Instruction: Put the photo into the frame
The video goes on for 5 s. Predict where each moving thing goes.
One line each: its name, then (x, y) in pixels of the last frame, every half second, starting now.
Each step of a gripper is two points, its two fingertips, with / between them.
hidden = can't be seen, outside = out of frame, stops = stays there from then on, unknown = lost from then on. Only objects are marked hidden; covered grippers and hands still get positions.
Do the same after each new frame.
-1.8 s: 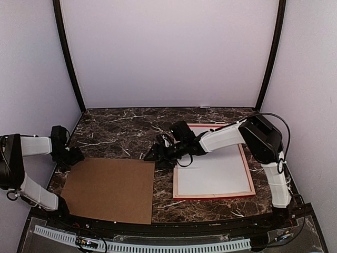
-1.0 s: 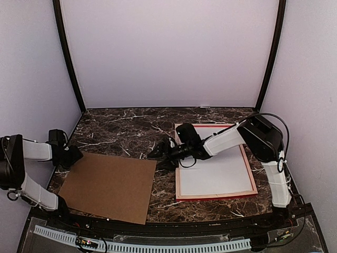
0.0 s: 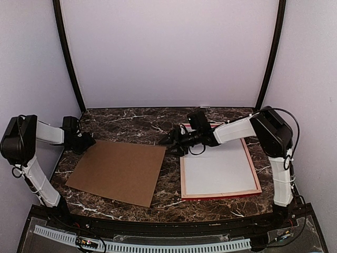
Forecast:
brown backing board: (120, 171) (130, 164) (153, 167) (155, 168) (159, 169) (162, 165) (170, 144) (178, 111) (170, 106) hidden hidden
robot's left gripper: (88, 149)/(97, 142) (98, 147)/(107, 141) (115, 148)/(125, 143) (117, 149)/(127, 143) (119, 149)/(129, 144) (118, 150)/(129, 144) (111, 141)/(124, 132) (106, 122)/(119, 112) (109, 124)/(121, 112) (113, 114)/(122, 100) (116, 116)/(123, 101)
robot's right gripper: (159, 144)/(165, 152) (168, 127)/(173, 136) (192, 138)/(198, 146) (192, 144)/(199, 151) (194, 148)/(199, 153) (197, 140)/(198, 142) (200, 121)/(201, 121) (207, 78)/(208, 78) (181, 80)/(182, 79) (162, 101)/(162, 100) (145, 125)/(145, 124)

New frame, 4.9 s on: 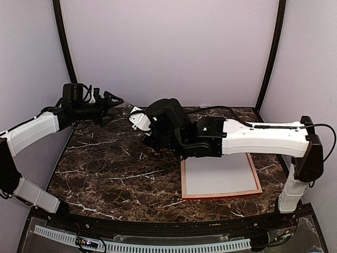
brown backing board: hidden (147, 132) (147, 133) (149, 134) (148, 134) (145, 134) (144, 131) (143, 127) (143, 127) (142, 132) (147, 138)
red-edged wooden picture frame: (215, 159) (215, 159) (215, 159) (215, 159) (215, 159) (215, 159) (215, 159) (215, 159) (207, 160) (182, 162) (171, 162)
robot's left gripper: (116, 116)/(123, 101) (120, 121)/(127, 108) (124, 120)/(127, 114) (126, 122)/(126, 120) (126, 123)/(126, 122) (119, 120)/(119, 120) (113, 107)/(114, 106) (113, 107)/(113, 106) (114, 109)/(114, 109) (114, 114)/(114, 114) (119, 121)/(119, 121)
robot's right gripper: (145, 125)/(146, 124) (138, 138)/(139, 137) (137, 148)/(139, 143) (134, 157)/(138, 149) (136, 170)/(145, 151) (171, 159)/(186, 144) (235, 135)/(251, 136) (239, 148)/(252, 154) (232, 148)/(243, 154) (207, 153)/(218, 157) (201, 151)/(214, 156)

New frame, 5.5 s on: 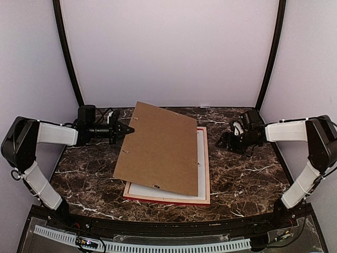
brown backing board: (161, 149) (168, 156) (170, 155) (171, 155) (171, 156) (171, 156) (171, 156) (171, 157) stops
robot's left gripper: (134, 131)/(134, 131) (142, 138)/(142, 138) (144, 138)/(144, 138) (145, 139)/(145, 138) (145, 140)/(145, 140) (145, 141)/(145, 140) (145, 141)/(145, 141) (145, 143)/(145, 141) (145, 145)/(146, 141) (144, 146)/(146, 142) (145, 149)/(147, 144)
robot's right gripper: (216, 145)/(228, 150) (216, 146)/(228, 150) (216, 147)/(228, 151) (216, 148)/(228, 152) (215, 148)/(227, 153) (215, 149)/(227, 154) (215, 150)/(227, 154) (210, 150)/(222, 153) (200, 157)/(212, 156) (196, 168)/(207, 165) (195, 171)/(205, 169)

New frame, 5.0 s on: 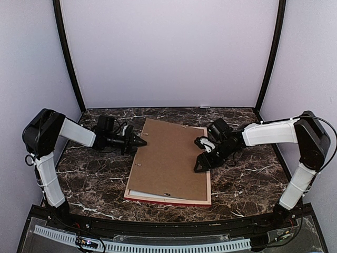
brown backing board: (171, 159) (172, 161) (172, 163) (172, 164) (172, 164) stops
robot's left gripper: (145, 148)/(147, 144) (145, 151)/(147, 147) (144, 155)/(147, 152) (144, 156)/(146, 153) stops
robot's right gripper: (195, 171)/(204, 168) (196, 171)/(205, 170) (196, 170)/(205, 171) (196, 171)/(205, 173) (199, 162)/(210, 165) (199, 137)/(211, 138) (194, 140)/(205, 139) (194, 144)/(205, 142) (195, 143)/(205, 143) (196, 142)/(207, 144) (197, 142)/(209, 145)

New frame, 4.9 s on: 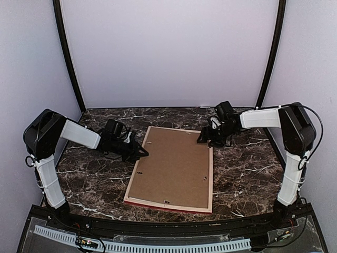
robot's left gripper: (145, 157)/(148, 154) (145, 157)/(148, 154) (145, 157)/(148, 155) (145, 157)/(148, 154) (145, 157)/(149, 154) (146, 157)/(150, 153) (145, 157)/(151, 152) (144, 158)/(151, 152) (142, 157)/(150, 152) (138, 155)/(147, 150) (133, 152)/(143, 149)
robot's right gripper: (197, 142)/(209, 145) (198, 143)/(209, 147) (197, 145)/(208, 150) (197, 138)/(207, 143) (172, 145)/(183, 148) (167, 156)/(177, 157) (167, 157)/(177, 158) (167, 157)/(177, 158) (167, 157)/(177, 159) (168, 159)/(178, 160) (171, 159)/(182, 160)

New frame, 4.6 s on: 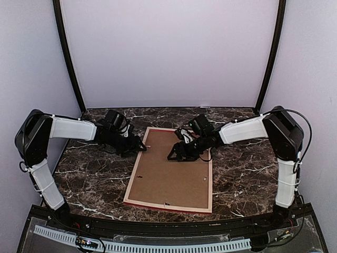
brown backing board: (173, 168) (173, 168) (173, 168) (175, 169) (178, 170) stops
red-edged wooden picture frame: (173, 168) (173, 168) (173, 168) (175, 169) (178, 171) stops
robot's left gripper: (137, 154)/(146, 149) (133, 151)/(143, 148) (134, 154)/(144, 152) (139, 158)/(146, 156) (141, 167)/(150, 165) (140, 155)/(153, 154) (137, 153)/(150, 155) (137, 152)/(149, 154) (140, 152)/(148, 152) stops
robot's right gripper: (168, 159)/(178, 160) (175, 156)/(187, 157) (204, 155)/(217, 156) (205, 161)/(216, 162) (208, 161)/(216, 161) (211, 161)/(215, 161) stops

